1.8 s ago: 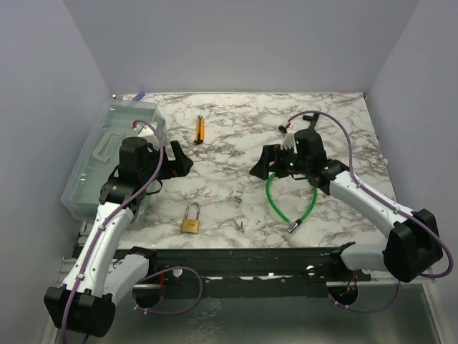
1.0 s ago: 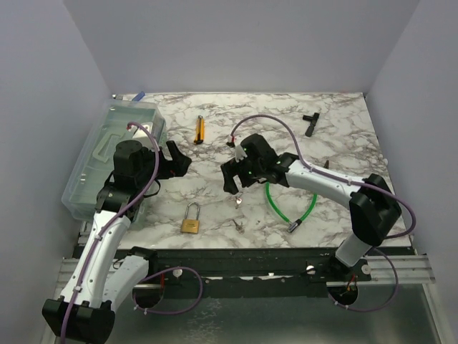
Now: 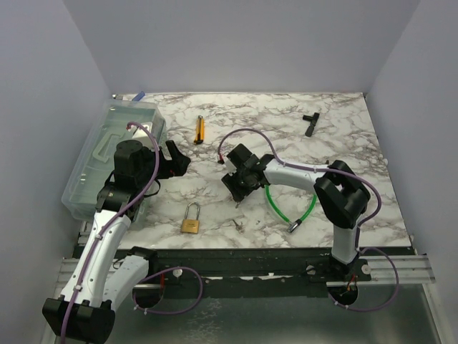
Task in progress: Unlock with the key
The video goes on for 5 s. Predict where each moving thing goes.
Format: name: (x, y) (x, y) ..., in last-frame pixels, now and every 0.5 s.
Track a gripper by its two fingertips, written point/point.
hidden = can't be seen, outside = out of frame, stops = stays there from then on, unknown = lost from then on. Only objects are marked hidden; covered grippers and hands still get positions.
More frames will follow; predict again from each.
small silver keys on ring: (238, 201) (238, 201) (235, 203) (234, 194) (232, 182) (233, 178) (234, 179) (236, 180) (234, 175) (231, 176) (229, 179)
robot's left gripper: (168, 160)/(189, 159) (167, 160)/(189, 158) (168, 160)/(190, 158) (179, 161)/(198, 162) (195, 163)/(208, 162) (218, 167)/(227, 166) (224, 169)/(231, 169) (234, 170)/(235, 170) (235, 166)/(235, 166) (228, 171)/(228, 171) (226, 173)/(226, 173)
robot's right gripper: (235, 200)/(243, 193) (236, 199)/(237, 197) (237, 200)/(237, 200) (239, 192)/(239, 192) (237, 180)/(238, 180) (237, 175)/(237, 175) (238, 175)/(238, 175) (238, 178)/(239, 178) (238, 181)/(251, 173) (234, 185)/(247, 170) (226, 184)/(235, 168)

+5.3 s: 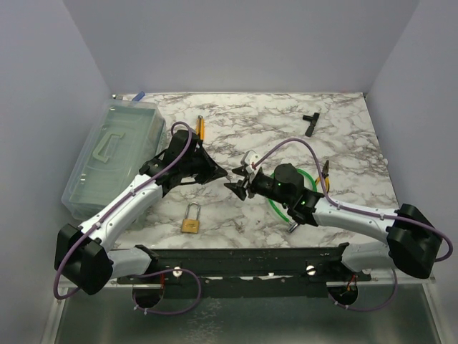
small silver keys on ring: (229, 178) (230, 178) (230, 179) (229, 180) (228, 181) (227, 187) (225, 193) (250, 174) (296, 155) (308, 155) (309, 158)
robot's left gripper: (226, 173)/(226, 173) (226, 172)/(226, 172) (226, 172)/(227, 172) (226, 173)/(226, 173) (221, 176)/(230, 168) (219, 164)/(227, 161) (220, 171)/(226, 173) (223, 167)/(230, 169) (249, 184)/(261, 186) (264, 198)/(278, 197) (270, 203)/(276, 202)
robot's right gripper: (224, 184)/(231, 171) (224, 182)/(229, 174) (223, 179)/(228, 173) (225, 177)/(225, 176) (226, 178)/(226, 177) (224, 185)/(225, 184) (222, 191)/(222, 190) (252, 169)/(253, 168) (298, 153)/(299, 153) (309, 154)/(310, 154) (310, 157)/(310, 157)

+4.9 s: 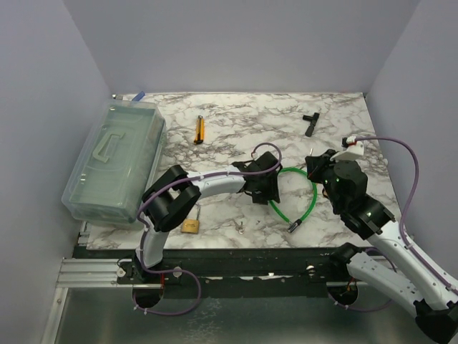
small silver keys on ring: (308, 157) (309, 161) (307, 162) (302, 163) (302, 164) (306, 164) (308, 164) stops
green cable lock: (291, 198) (294, 204) (261, 194) (242, 194) (234, 193) (233, 193) (233, 193) (233, 193) (223, 184) (217, 182) (217, 182)
robot's left gripper: (268, 203)/(279, 201) (271, 202)/(271, 201) (237, 197)/(238, 196) (214, 208)/(226, 194) (225, 181)/(244, 179) (247, 193)/(263, 200) (252, 207)/(264, 213) (255, 209)/(256, 210) (248, 194)/(249, 194) (236, 189)/(246, 186) (231, 188)/(251, 182)

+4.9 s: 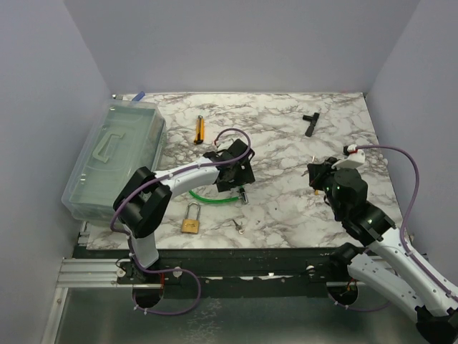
small silver keys on ring: (308, 167) (306, 168) (306, 170) (305, 171) (298, 176) (285, 180) (267, 185) (255, 191) (248, 193) (245, 190) (245, 189)
green cable lock: (217, 182) (217, 182) (217, 182) (217, 181) (219, 177) (220, 171) (219, 162) stops
robot's left gripper: (230, 188)/(250, 182) (235, 191)/(254, 185) (236, 195)/(252, 190) (241, 192)/(248, 191) (245, 190)/(246, 190) (245, 181)/(247, 180) (242, 168)/(243, 167) (237, 163)/(238, 163) stops
robot's right gripper: (311, 164)/(312, 164) (309, 167)/(310, 167) (309, 168)/(309, 168) (309, 169)/(309, 169) (306, 170)/(307, 170) (287, 177)/(288, 177) (266, 181)/(267, 181) (253, 189)/(253, 189) (246, 189)/(247, 189) (244, 188)/(244, 188) (243, 188)/(243, 188)

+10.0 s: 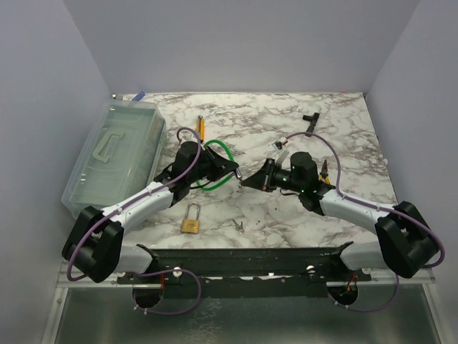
small silver keys on ring: (241, 186) (243, 181) (242, 173) (241, 171) (240, 162) (243, 153) (243, 166) (243, 178) (243, 185) stops
green cable lock: (217, 166) (221, 161) (223, 148) (224, 141) (220, 125) (230, 111) (229, 127) (229, 143) (228, 155) (228, 159) (227, 159)
robot's left gripper: (236, 166)/(237, 165) (237, 162)/(238, 161) (237, 153)/(238, 152) (237, 150)/(237, 150) (233, 139)/(233, 139) (237, 129)/(237, 129) (244, 148)/(244, 148) (240, 157)/(240, 157) (240, 163)/(240, 163) (240, 167)/(241, 166) (241, 167)/(241, 167)
robot's right gripper: (243, 182)/(243, 182) (245, 177)/(245, 177) (245, 170)/(245, 170) (243, 169)/(243, 169) (240, 158)/(240, 158) (242, 151)/(242, 151) (256, 150)/(250, 155) (264, 149)/(268, 150) (247, 177)/(259, 176) (240, 176)/(251, 175) (238, 181)/(246, 180)

